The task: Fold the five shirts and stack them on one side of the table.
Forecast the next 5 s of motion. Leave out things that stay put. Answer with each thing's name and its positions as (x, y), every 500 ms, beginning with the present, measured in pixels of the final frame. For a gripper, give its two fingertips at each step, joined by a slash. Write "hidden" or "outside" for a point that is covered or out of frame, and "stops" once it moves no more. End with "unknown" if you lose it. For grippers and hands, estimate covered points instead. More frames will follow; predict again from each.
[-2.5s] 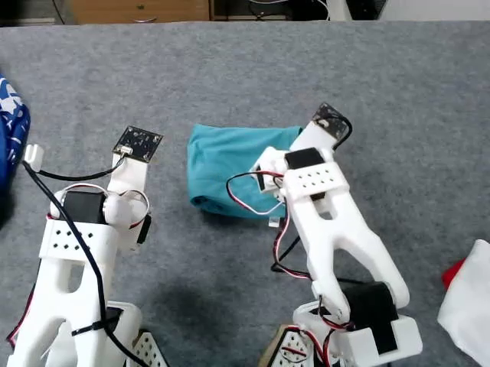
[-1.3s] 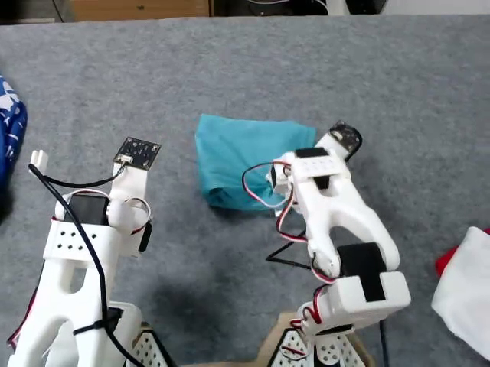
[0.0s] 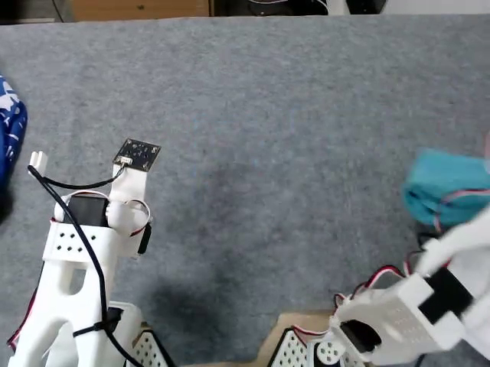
folded teal shirt: (458, 190) (465, 218) (472, 246) (478, 268) (478, 268) (478, 268) (478, 268) (478, 268) (478, 268) (478, 270) (480, 279)
blue shirt with white print: (9, 131) (9, 131) (9, 131) (9, 131) (9, 131) (9, 131) (9, 131) (9, 131) (9, 131) (10, 129) (13, 118)
left gripper: (129, 243)/(136, 245) (129, 245)/(135, 246) (129, 246)/(135, 248) (127, 242)/(134, 243) (118, 212)/(128, 213) (109, 182)/(122, 182) (127, 202)/(137, 202) (137, 213)/(145, 213) (121, 193)/(131, 193) (127, 198)/(136, 198) (131, 192)/(139, 192)
right gripper: (482, 223)/(487, 228) outside outside outside outside (332, 133)/(349, 135) (339, 166)/(353, 169) (348, 182)/(360, 185) (370, 148)/(385, 152) (407, 189)/(418, 194) (446, 211)/(454, 217)

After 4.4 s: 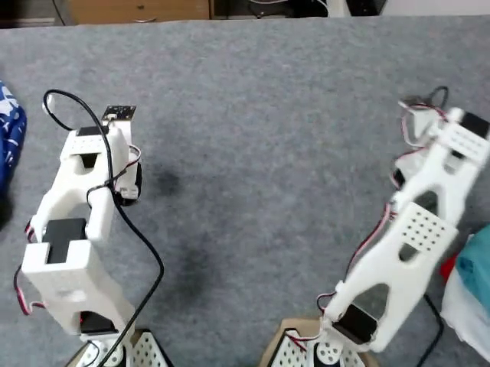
folded teal shirt: (478, 268) (480, 277) stops
blue shirt with white print: (9, 131) (12, 121) (14, 116) (14, 116) (14, 118) (13, 111) (17, 112) (29, 121) (46, 126) stops
olive green shirt: hidden (2, 193) (2, 193) (2, 193) (1, 197) (2, 172) (39, 152) (93, 156) (129, 174) (143, 180) (140, 179)
left gripper: (126, 199)/(136, 200) (130, 193)/(139, 194) (110, 187)/(120, 187) outside outside outside outside (121, 122)/(129, 121) (159, 158)/(188, 159) outside outside
right gripper: (400, 185)/(410, 190) (438, 207)/(447, 213) (437, 171)/(447, 177) (372, 132)/(383, 132) (329, 142)/(338, 139) (324, 154)/(332, 151) (340, 164)/(348, 162) (361, 181)/(370, 180) (361, 190)/(371, 188) (360, 194)/(369, 192) (351, 197)/(360, 196)

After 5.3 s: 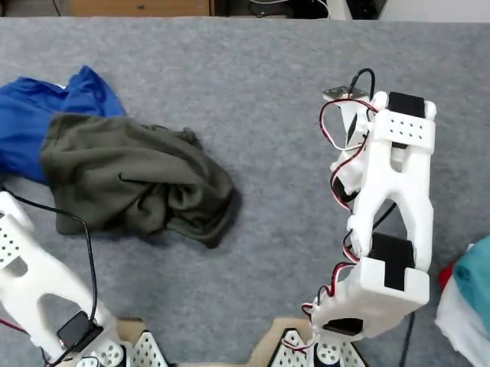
blue shirt with white print: (47, 127) (24, 138) hidden hidden hidden hidden hidden hidden hidden hidden hidden
olive green shirt: (136, 178) (113, 178) (106, 181) (99, 184) (92, 187) stops
right gripper: (343, 198)/(352, 196) (343, 198)/(352, 196) (342, 200)/(352, 198) (342, 202)/(351, 200) (341, 203)/(351, 202) (332, 204)/(341, 203) (317, 206)/(326, 203) stops

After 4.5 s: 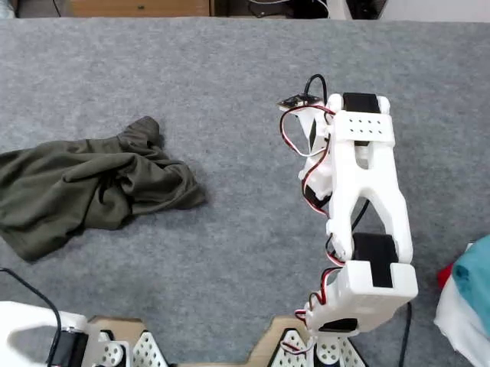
blue shirt with white print: hidden hidden hidden hidden hidden hidden hidden hidden (8, 153) (18, 159) (29, 165)
olive green shirt: (92, 187) (92, 187) (92, 187) (92, 187) (92, 187) (92, 187) (92, 187) (92, 187) (97, 185) (119, 181) (159, 173)
right gripper: (317, 206)/(326, 203) (317, 206)/(326, 203) (266, 200)/(275, 194) (185, 192)/(201, 172) (135, 191)/(157, 161) (141, 195)/(162, 164) (149, 188)/(166, 164) (154, 180)/(163, 169) (159, 179)/(164, 174) (186, 169)/(191, 165) (234, 153)/(240, 150)

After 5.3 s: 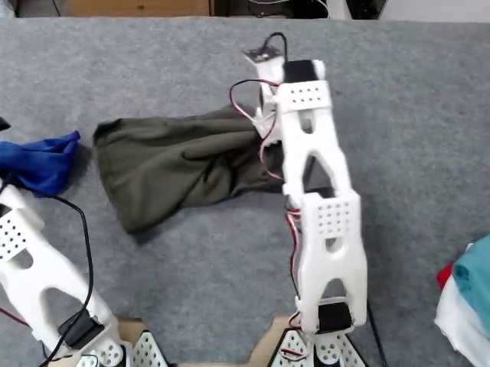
olive green shirt: (196, 164) (231, 167) (232, 168) stops
left gripper: (0, 165)/(11, 126) (17, 150)/(49, 112) (62, 145)/(97, 117) (106, 139)/(146, 122) (134, 135)/(168, 126) (137, 130)/(158, 123) (138, 127)/(156, 120) (140, 130)/(153, 126) (145, 127)/(152, 125) (153, 119)/(159, 117) (154, 114)/(160, 112)
right gripper: (277, 142)/(283, 140) (300, 147)/(310, 144) (298, 139)/(319, 132) (297, 131)/(328, 120) (297, 124)/(337, 111) (299, 120)/(339, 108) (297, 122)/(335, 110) (297, 122)/(335, 110) (290, 127)/(328, 114) (276, 136)/(311, 123) (269, 142)/(295, 132)

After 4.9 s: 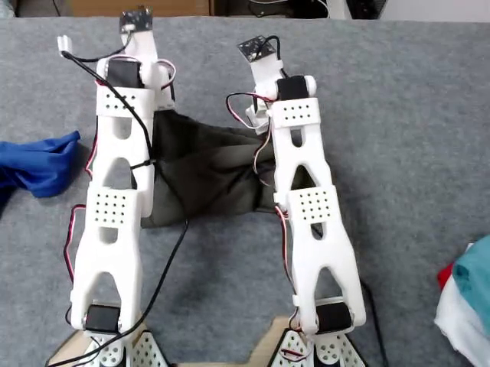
olive green shirt: (236, 169) (231, 165) (225, 153) (228, 162) (230, 154) (252, 149) (304, 155) (356, 161) (342, 151) (276, 142) (276, 171)
left gripper: (154, 117)/(160, 115) (154, 102)/(161, 100) (145, 75)/(153, 73) (149, 93)/(156, 92) (151, 89)/(158, 88) (136, 89)/(144, 88) (97, 104)/(104, 103) (57, 118)/(65, 118) (35, 135)/(43, 135) (63, 158)/(76, 157) (125, 183)/(153, 180)
right gripper: (268, 141)/(299, 130) (271, 142)/(279, 139) (301, 102)/(328, 99) (246, 145)/(258, 141) (267, 120)/(275, 118) (302, 91)/(313, 87) (328, 78)/(348, 68) (355, 66)/(383, 49) (322, 50)/(350, 34) (259, 62)/(280, 52) (283, 125)/(308, 114)

